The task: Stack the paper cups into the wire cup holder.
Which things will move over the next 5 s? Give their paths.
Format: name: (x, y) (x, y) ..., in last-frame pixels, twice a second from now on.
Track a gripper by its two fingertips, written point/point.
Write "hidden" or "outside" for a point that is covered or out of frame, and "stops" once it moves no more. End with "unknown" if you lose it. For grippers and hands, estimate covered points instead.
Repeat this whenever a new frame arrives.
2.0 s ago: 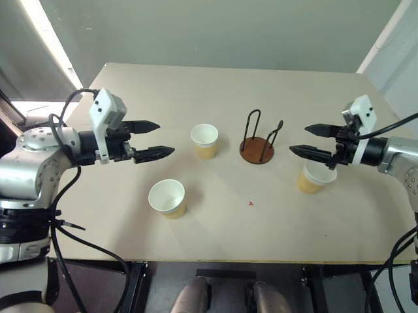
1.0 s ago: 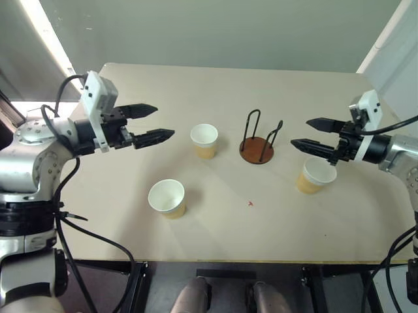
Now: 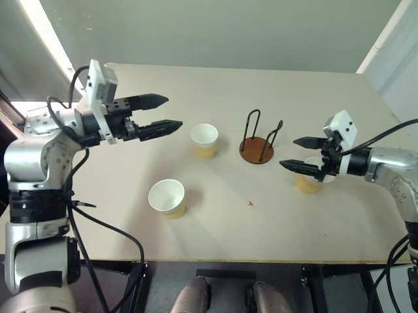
wire cup holder with wooden base: (259, 139) (259, 139) (260, 138) (262, 138) (263, 156) (255, 190) (255, 194) stops
paper cup with tan sleeve: (168, 198) (168, 198) (168, 198) (168, 198) (168, 198) (168, 198) (168, 198) (168, 198) (168, 198) (166, 200) (175, 187)
left gripper: (168, 99)/(183, 123) (172, 96)/(185, 121) (173, 96)/(186, 121) (176, 103)/(187, 129) (187, 129)/(190, 160) (192, 139)/(191, 171) (192, 143)/(191, 176) (188, 154)/(185, 189) (184, 166)/(179, 203) (168, 188)/(158, 224) (173, 182)/(167, 211)
right gripper: (293, 142)/(279, 162) (281, 139)/(267, 157) (273, 137)/(261, 150) (269, 140)/(265, 143) (273, 158)/(270, 161) (267, 188)/(266, 196) (272, 184)/(272, 206) (282, 171)/(281, 199) (291, 157)/(291, 191) (292, 159)/(296, 196) (294, 159)/(299, 196)

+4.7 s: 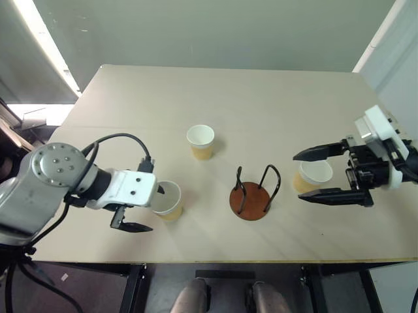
paper cup with tan sleeve: (166, 201) (182, 177) (197, 154) (233, 140) (260, 156) (263, 173) (263, 188) (258, 187) stops
paper cup with tan sleeve: (313, 175) (315, 175) (316, 175) (316, 175) (316, 175) (316, 175) (316, 175) (316, 175) (316, 175) (315, 173) (299, 146)
left gripper: (165, 194)/(153, 230) (179, 174)/(175, 199) (194, 154)/(197, 169) (229, 141)/(234, 153) (257, 152)/(258, 165) (264, 161)/(257, 176) (266, 155)/(255, 175) (243, 108)/(238, 142) (191, 129)/(190, 161) (176, 134)/(176, 166) (176, 136)/(173, 169)
right gripper: (293, 158)/(298, 196) (295, 159)/(299, 196) (298, 159)/(301, 196) (304, 158)/(304, 196) (310, 154)/(307, 192) (318, 145)/(313, 185) (322, 142)/(314, 180) (315, 155)/(305, 186) (313, 166)/(308, 193) (311, 173)/(308, 186) (304, 149)/(294, 166)

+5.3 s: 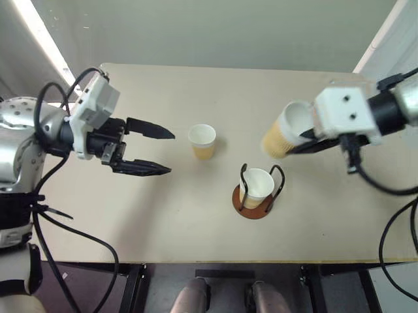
paper cup with tan sleeve: (290, 129) (272, 148) (265, 160) (262, 172) (259, 184) (259, 184) (259, 184) (261, 184) stops
paper cup with tan sleeve: (202, 141) (202, 141) (202, 141) (202, 141) (202, 141) (202, 141) (203, 141) (212, 132) (223, 120) (256, 128) (277, 157)
left gripper: (175, 137)/(172, 170) (180, 136)/(175, 169) (181, 136)/(177, 168) (183, 133)/(181, 165) (185, 130)/(184, 162) (193, 132)/(191, 160) (201, 137)/(200, 155) (211, 134)/(212, 148) (222, 127)/(225, 136) (251, 132)/(254, 145) (271, 158)/(273, 173)
right gripper: (299, 135)/(286, 153) (280, 156)/(273, 171) (270, 163)/(267, 179) (264, 148)/(268, 174) (258, 133)/(268, 168) (275, 108)/(278, 146) (285, 112)/(282, 146) (293, 118)/(290, 154) (300, 127)/(300, 164) (313, 137)/(314, 175) (320, 137)/(317, 174)

